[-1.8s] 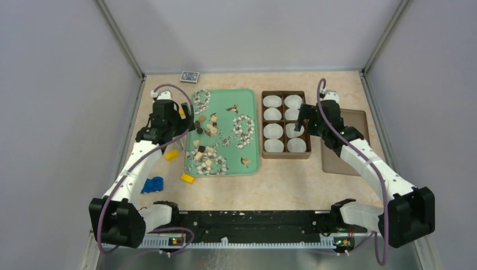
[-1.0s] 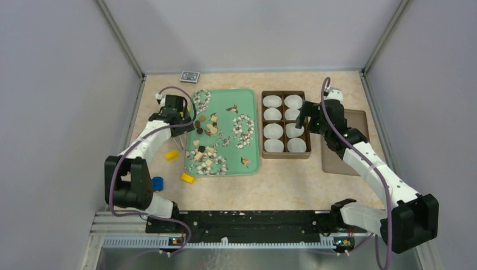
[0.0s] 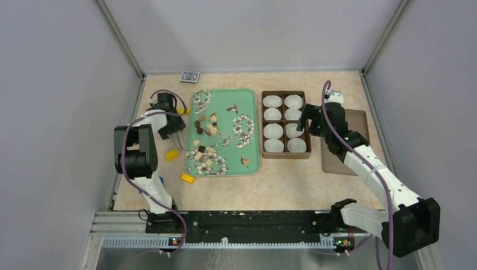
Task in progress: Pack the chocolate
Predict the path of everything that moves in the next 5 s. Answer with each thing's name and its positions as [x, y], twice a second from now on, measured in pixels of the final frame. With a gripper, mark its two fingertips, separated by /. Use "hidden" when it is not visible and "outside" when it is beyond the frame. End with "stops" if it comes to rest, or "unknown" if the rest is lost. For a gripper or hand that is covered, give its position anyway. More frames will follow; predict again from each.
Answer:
metal tongs: [175, 131] [173, 130] [168, 121] [164, 116] [169, 127] [171, 130] [171, 130] [171, 130] [170, 130] [165, 124] [188, 135]
robot's left gripper: [169, 137]/[181, 130] [170, 134]/[177, 130] [165, 125]/[171, 122] [162, 123]/[167, 120] [165, 131]/[175, 127] [164, 133]/[181, 125] [162, 136]/[179, 127] [163, 132]/[176, 125] [167, 130]/[173, 127] [164, 124]/[166, 123] [195, 121]/[196, 121]

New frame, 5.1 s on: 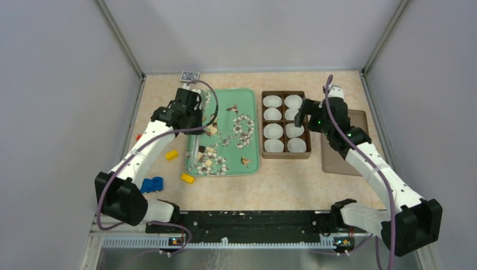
metal tongs: [197, 140] [201, 146] [199, 149] [202, 152] [204, 151] [206, 148] [207, 145] [208, 138] [211, 144] [212, 143] [228, 121]
cream chocolate piece 1: [213, 131] [213, 131] [213, 131] [213, 131] [213, 131] [213, 131] hidden hidden hidden hidden [241, 103]
robot's left gripper: [199, 132]/[201, 132] [206, 144]/[209, 144] [199, 146]/[202, 146] [202, 152]/[206, 152] [202, 153]/[210, 153] [203, 152]/[212, 152] [205, 151]/[213, 151] [207, 146]/[214, 146] [208, 149]/[216, 149] [209, 148]/[216, 148] [223, 126]/[229, 127]

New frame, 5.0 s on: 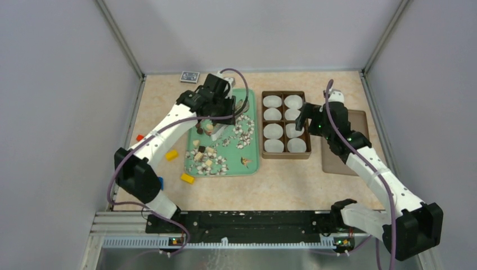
metal tongs: [229, 119] [253, 109] [258, 108] [258, 110] [258, 110] [259, 109] [251, 104] [222, 120] [209, 127] stops
cream chocolate piece 1: [241, 103] [266, 94] [270, 95] [270, 97] [270, 98] [272, 102] stops
robot's left gripper: [228, 122]/[235, 123] [254, 110]/[260, 111] [258, 109]/[264, 110] [258, 110]/[264, 111] [258, 110]/[265, 111] [258, 110]/[265, 111] [254, 101]/[260, 102] [213, 128]/[221, 129] [203, 131]/[211, 131] stops

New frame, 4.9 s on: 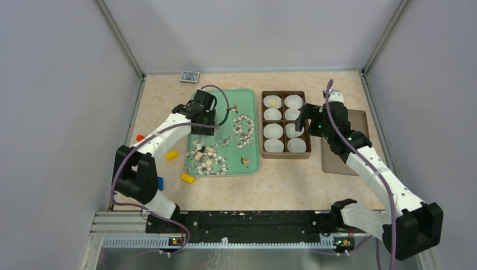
metal tongs: [206, 128] [209, 129] [215, 127] [248, 117] [270, 111] [277, 109] [277, 109] [278, 109] [278, 108] [266, 109] [228, 119]
cream chocolate piece 2: hidden hidden [227, 110] [260, 101] [283, 95] [289, 94] [290, 94] [291, 96] [294, 103] stops
robot's left gripper: [202, 133]/[211, 134] [206, 137]/[212, 137] [212, 129]/[218, 130] [249, 113]/[255, 114] [272, 111]/[278, 113] [276, 112]/[281, 114] [277, 110]/[282, 112] [277, 110]/[283, 112] [277, 110]/[283, 112] [270, 111]/[275, 113] [223, 122]/[229, 122]
robot's right gripper: [296, 121]/[318, 125] [296, 121]/[318, 125] [297, 120]/[319, 124] [310, 119]/[333, 125] [322, 112]/[346, 120] [322, 112]/[346, 121] [322, 112]/[346, 121] [322, 114]/[346, 122] [322, 114]/[346, 122] [321, 114]/[345, 122] [317, 112]/[340, 120]

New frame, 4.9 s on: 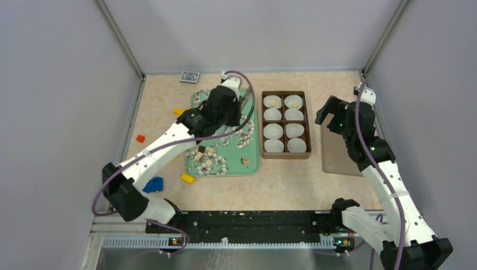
metal tongs: [232, 115] [211, 134] [208, 143] [208, 144] [210, 143] [214, 142] [213, 144] [214, 148] [216, 141] [230, 136] [248, 133]
robot's left gripper: [235, 114]/[240, 115] [200, 142]/[208, 142] [204, 146]/[213, 146] [203, 146]/[213, 144] [207, 146]/[216, 144] [211, 145]/[220, 144] [210, 150]/[219, 149] [212, 150]/[220, 150] [214, 147]/[220, 146] [222, 140]/[228, 140] [252, 130]/[258, 132]
robot's right gripper: [319, 111]/[342, 119] [312, 112]/[335, 119] [311, 112]/[334, 119] [311, 112]/[333, 119] [310, 113]/[332, 119] [310, 113]/[332, 119] [310, 113]/[332, 119] [310, 113]/[332, 119] [307, 115]/[328, 122] [301, 130]/[321, 137] [307, 129]/[328, 137]

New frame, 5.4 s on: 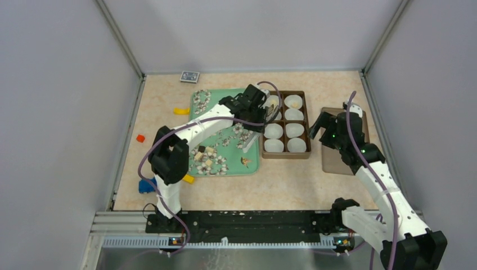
metal tongs: [260, 129] [261, 130] [261, 130] [261, 130] [261, 129] [259, 123] [238, 121] [213, 127] [206, 131] [209, 132] [211, 134]
robot's left gripper: [258, 131]/[264, 132] [258, 132]/[263, 133] [258, 131]/[263, 132] [258, 131]/[263, 132] [257, 131]/[264, 133] [257, 128]/[264, 129] [244, 117]/[251, 119] [204, 133]/[211, 133] [206, 136]/[214, 136] [208, 137]/[216, 136] [210, 140]/[217, 139]

